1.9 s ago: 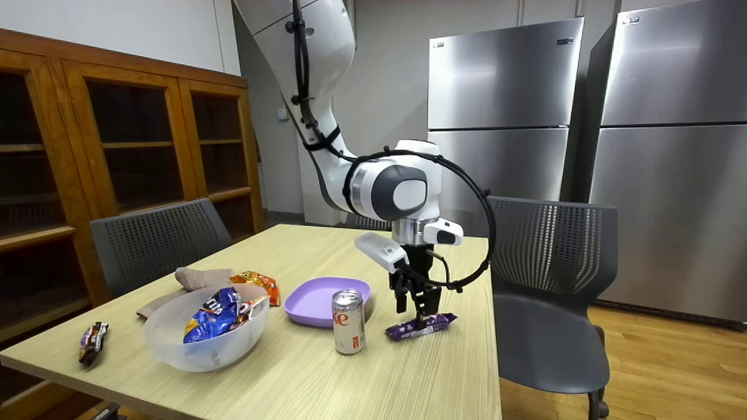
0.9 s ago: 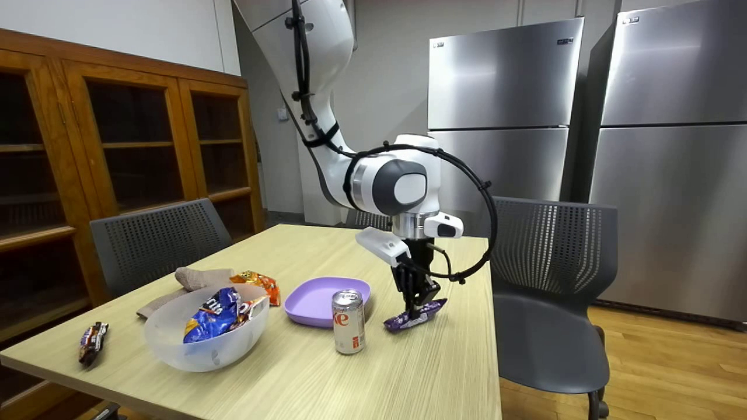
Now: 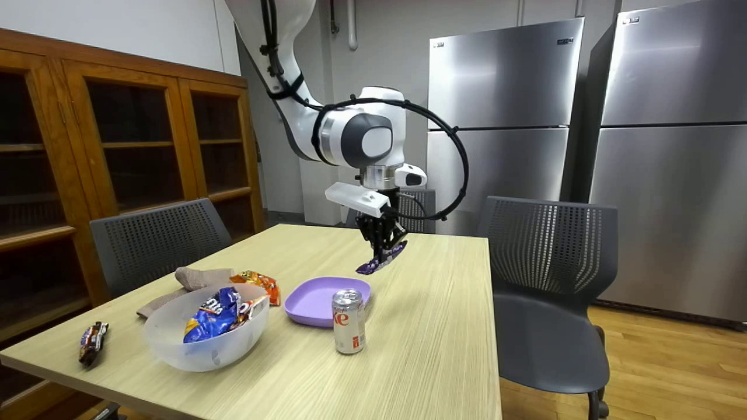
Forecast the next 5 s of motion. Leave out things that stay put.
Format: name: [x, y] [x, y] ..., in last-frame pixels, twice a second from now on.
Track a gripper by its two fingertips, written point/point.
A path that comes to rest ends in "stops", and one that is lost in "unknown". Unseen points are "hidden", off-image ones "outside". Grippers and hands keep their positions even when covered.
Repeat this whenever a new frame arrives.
purple snack bar: [382, 258] [353, 263] [346, 281] [345, 294] stops
gripper: [383, 262]/[379, 261] [357, 264]/[353, 263] [351, 277]/[346, 277] [347, 288]/[342, 287] [356, 289]/[334, 285] [366, 279]/[327, 273] [365, 279]/[326, 273] [350, 253]/[312, 251] [325, 240]/[288, 241] [301, 239]/[264, 242] [284, 245]/[247, 250]

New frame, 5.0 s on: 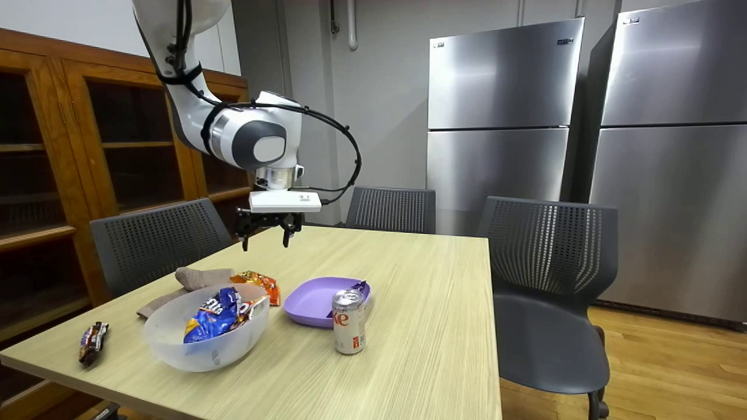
orange chip bag: [257, 288] [257, 288] [257, 288] [257, 288] [260, 285] [257, 273] [255, 261] [250, 248] [247, 243] [237, 246] [223, 253]
gripper: [284, 245]/[247, 250] [272, 256]/[235, 262] [274, 264]/[239, 274] [275, 270]/[245, 280] [266, 276]/[256, 280] [263, 277]/[262, 278] [259, 258]/[259, 258] [252, 237]/[251, 237] [249, 231]/[249, 232] [239, 233]/[238, 233] [224, 239]/[223, 239]

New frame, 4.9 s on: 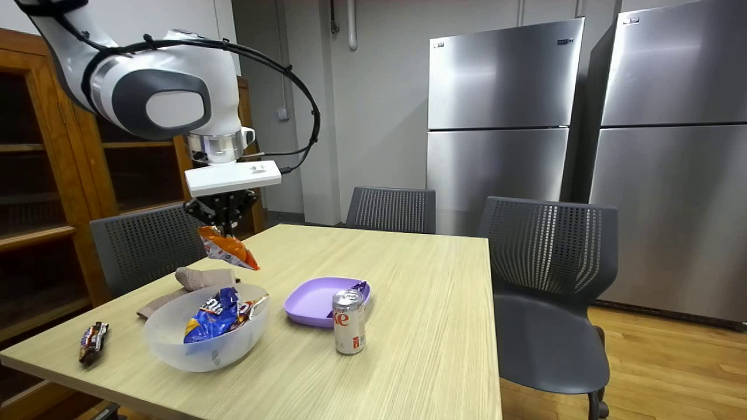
orange chip bag: [228, 249] [210, 264] [203, 277] [208, 288] stops
gripper: [228, 236]/[228, 236] [211, 249]/[210, 249] [197, 265]/[197, 265] [206, 281]/[206, 281] [212, 280]/[202, 286] [227, 252]/[193, 269] [227, 223]/[183, 240] [209, 219]/[160, 232] [210, 219]/[160, 232] [183, 222]/[132, 235] [143, 229]/[86, 242]

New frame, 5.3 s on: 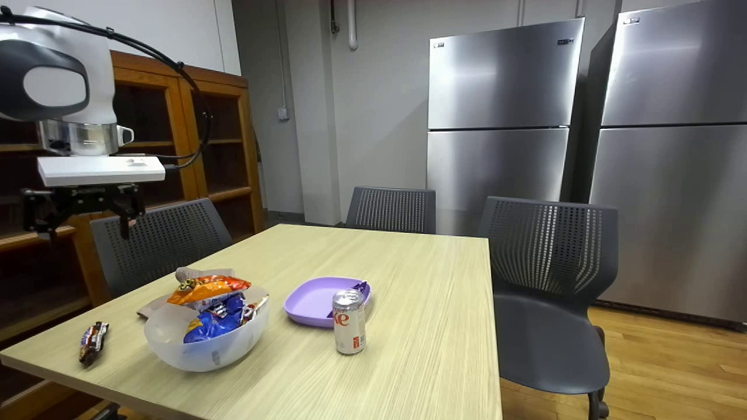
gripper: [124, 236]/[61, 249] [109, 254]/[43, 268] [110, 274]/[46, 290] [111, 282]/[48, 299] [110, 283]/[48, 299] [108, 298]/[45, 315] [118, 311]/[57, 329] [117, 323]/[58, 341] [119, 325]/[60, 344] [112, 334]/[82, 344] [96, 335]/[87, 338]

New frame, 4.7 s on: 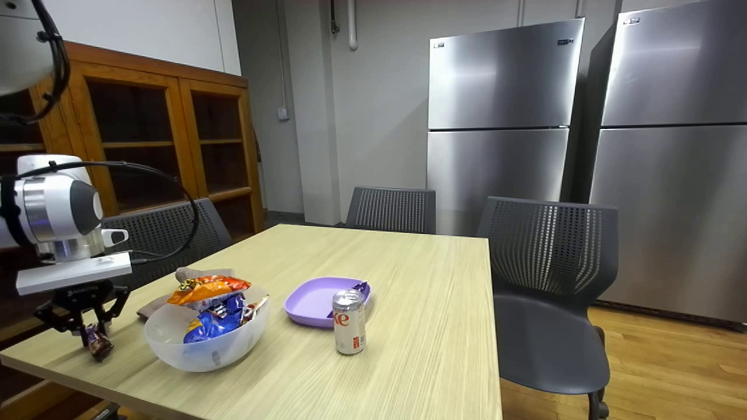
brown candy bar: [97, 341] [88, 329] [106, 288] [139, 261] [174, 236] [224, 237] [268, 243] [294, 259] [313, 273] [321, 283] [322, 292]
gripper: [105, 337]/[90, 342] [92, 325]/[83, 327] [115, 285]/[106, 287] [147, 258]/[139, 259] [183, 241]/[176, 242] [233, 237]/[226, 237] [275, 243]/[269, 244] [300, 259]/[294, 259] [322, 272]/[317, 272] [327, 279]/[321, 278] [332, 275]/[313, 273]

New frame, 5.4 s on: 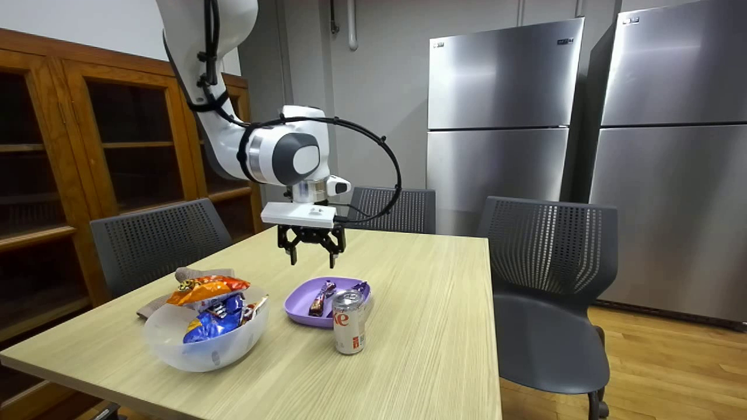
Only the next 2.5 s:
gripper: [331, 266]/[296, 264] [312, 266]/[272, 265] [290, 256]/[244, 257] [267, 242]/[217, 243] [256, 238]/[204, 239] [256, 238]/[204, 239]

